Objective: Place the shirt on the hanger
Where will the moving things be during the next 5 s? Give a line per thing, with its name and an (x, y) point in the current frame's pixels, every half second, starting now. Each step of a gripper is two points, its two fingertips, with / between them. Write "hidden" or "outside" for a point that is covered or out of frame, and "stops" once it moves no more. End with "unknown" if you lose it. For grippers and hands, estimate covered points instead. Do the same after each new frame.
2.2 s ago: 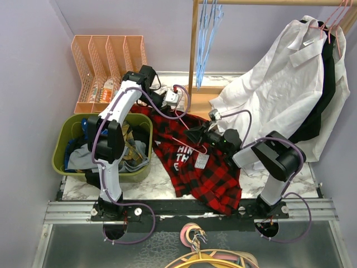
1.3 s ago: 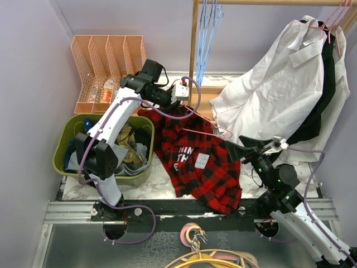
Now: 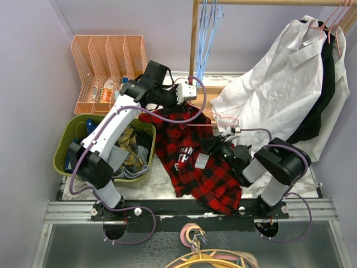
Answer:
red and black plaid shirt: (196, 159) (196, 157) (194, 151) (195, 151) (194, 148) (193, 145) (196, 146) (198, 148) (199, 149) (199, 153) (199, 156)
pink wire hanger: (191, 114) (189, 114) (180, 108) (177, 110) (177, 106) (176, 102) (176, 103) (179, 106) (182, 110) (183, 117) (181, 121)
robot's left gripper: (185, 110)/(185, 111) (182, 111)/(182, 112) (172, 98)/(172, 100) (168, 100)/(168, 101) (172, 91)/(172, 92) (169, 90)/(169, 91) (167, 92)/(167, 93) (179, 100)/(179, 101) (178, 102)/(178, 103) (179, 110)/(179, 111) (175, 114)/(175, 116)
robot's right gripper: (198, 139)/(205, 138) (209, 138)/(209, 138) (217, 125)/(217, 125) (222, 123)/(223, 123) (220, 127)/(221, 127) (224, 120)/(225, 120) (202, 122)/(203, 122) (179, 120)/(180, 120) (191, 127)/(200, 112) (205, 137)/(215, 117) (203, 131)/(208, 122)

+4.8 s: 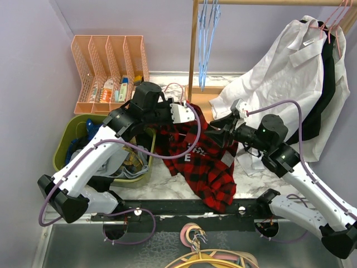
red and black plaid shirt: (199, 155) (199, 156) (199, 157) (199, 158) (201, 159) (204, 158) (209, 145) (225, 114) (241, 97) (253, 87) (260, 85)
pink wire hanger: (181, 121) (181, 122) (183, 123) (185, 124) (193, 129) (205, 134) (224, 115) (245, 63) (273, 44) (292, 39) (297, 36)
robot's left gripper: (176, 111)/(176, 113) (175, 114)/(175, 115) (175, 114)/(175, 115) (179, 114)/(179, 116) (178, 107)/(178, 131) (183, 115)/(182, 139) (159, 94)/(169, 117) (112, 59)/(137, 72) (87, 58)/(116, 67) (80, 63)/(109, 70) (72, 65)/(101, 72)
robot's right gripper: (204, 132)/(209, 123) (200, 135)/(204, 125) (194, 132)/(195, 131) (192, 130)/(192, 129) (204, 133)/(204, 132) (220, 136)/(221, 136) (232, 127)/(233, 127) (252, 58)/(253, 58) (276, 53)/(278, 53) (292, 46)/(294, 46) (300, 41)/(301, 41)

